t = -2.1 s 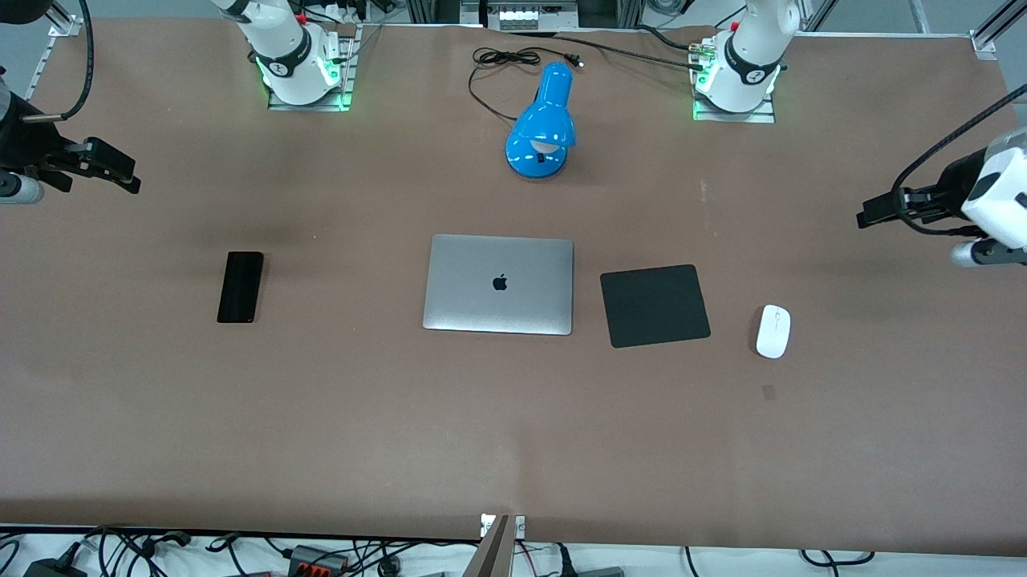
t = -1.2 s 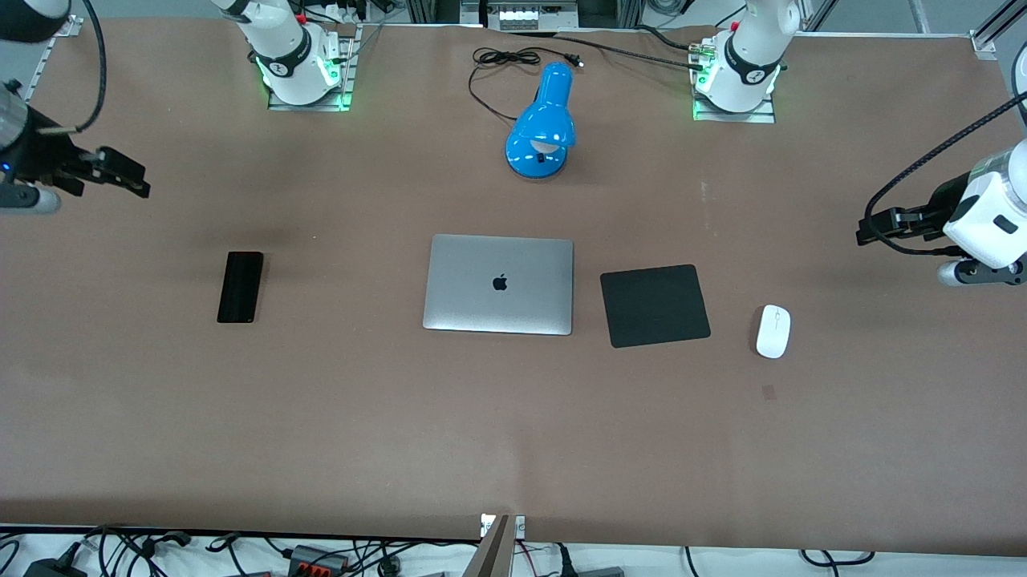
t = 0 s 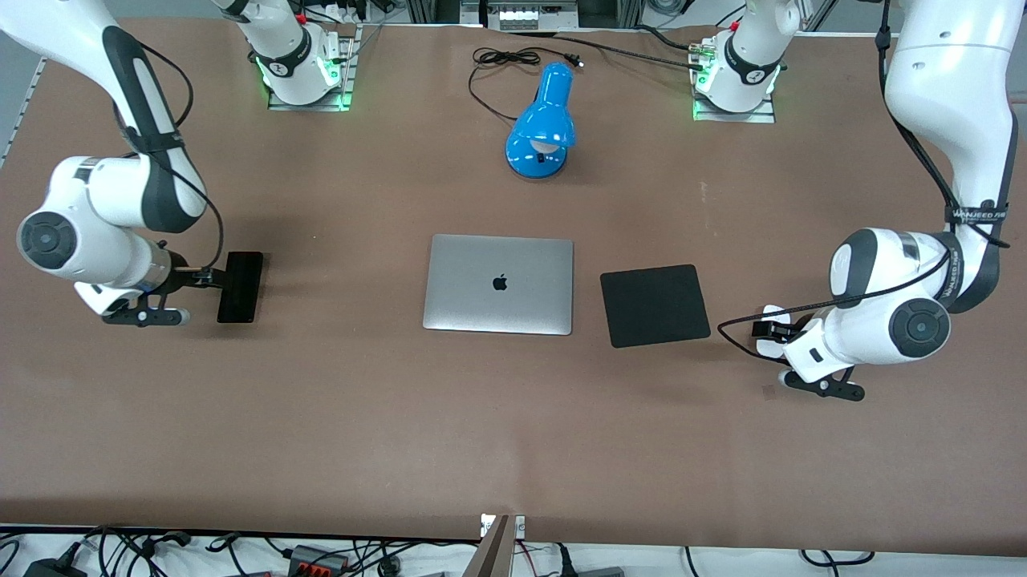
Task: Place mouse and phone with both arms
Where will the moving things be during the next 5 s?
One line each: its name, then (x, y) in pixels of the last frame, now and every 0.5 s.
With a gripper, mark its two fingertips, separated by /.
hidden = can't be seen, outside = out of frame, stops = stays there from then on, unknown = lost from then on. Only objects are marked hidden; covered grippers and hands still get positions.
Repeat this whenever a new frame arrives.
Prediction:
black phone: (241, 287) (241, 287) (241, 287) (241, 287) (241, 287) (241, 287) (242, 287) (245, 291) (266, 305) (343, 297) (372, 287)
white computer mouse: (773, 330) (773, 330) (773, 330) (773, 330) (773, 330) (753, 318) (725, 301) (683, 298) (666, 300) stops
robot's left gripper: (757, 334)/(802, 344) (757, 336)/(798, 353) (755, 331)/(795, 348) (752, 332)/(791, 350) (752, 332)/(789, 349) (754, 332)/(779, 344) (702, 309)/(730, 320) (662, 306)/(688, 314) (646, 307)/(673, 313) (641, 306)/(672, 312) (646, 313)/(686, 320)
robot's right gripper: (182, 283)/(227, 284) (207, 282)/(248, 285) (213, 284)/(252, 289) (221, 286)/(261, 289) (221, 288)/(261, 289) (222, 287)/(262, 289) (226, 289)/(259, 291) (224, 292)/(257, 293) (250, 308)/(285, 307) (324, 297)/(359, 300) (353, 288)/(387, 290)

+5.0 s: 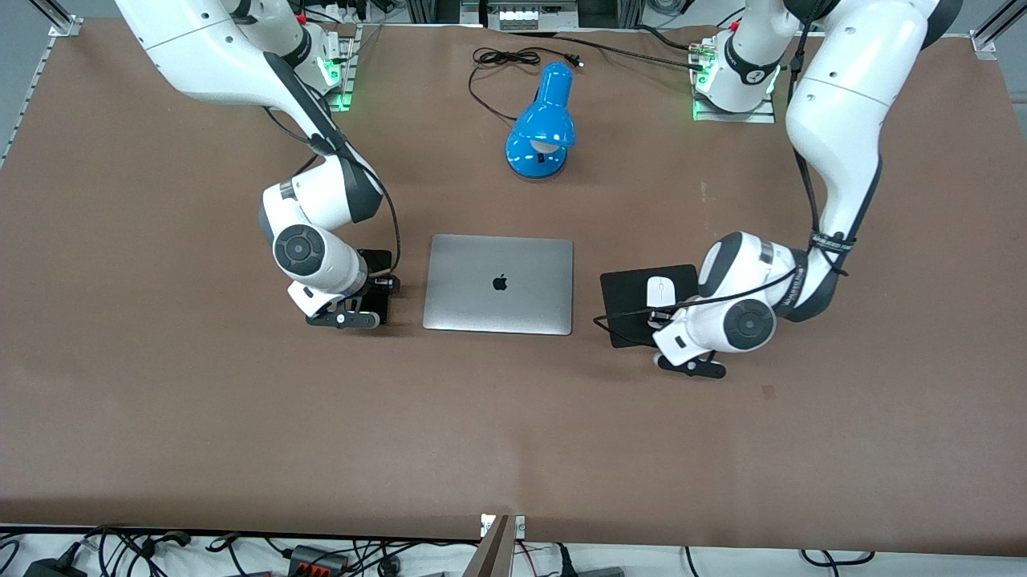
black phone: (372, 287) (387, 284) (395, 282) stops
robot's left gripper: (646, 313)/(686, 320) (685, 324)/(727, 333) (712, 325)/(753, 339) (754, 315)/(800, 329) (855, 315)/(906, 321) (862, 283)/(921, 280) (874, 259)/(940, 248) (861, 247)/(926, 240) (850, 231)/(919, 226) stops
robot's right gripper: (353, 288)/(387, 290) (368, 285)/(401, 286) (379, 283)/(412, 285) (372, 287)/(412, 290) (321, 289)/(369, 293) (216, 289)/(273, 292) (85, 271)/(149, 275) (40, 255)/(106, 259) (63, 209)/(126, 212) (72, 185)/(134, 188) (66, 190)/(128, 193)

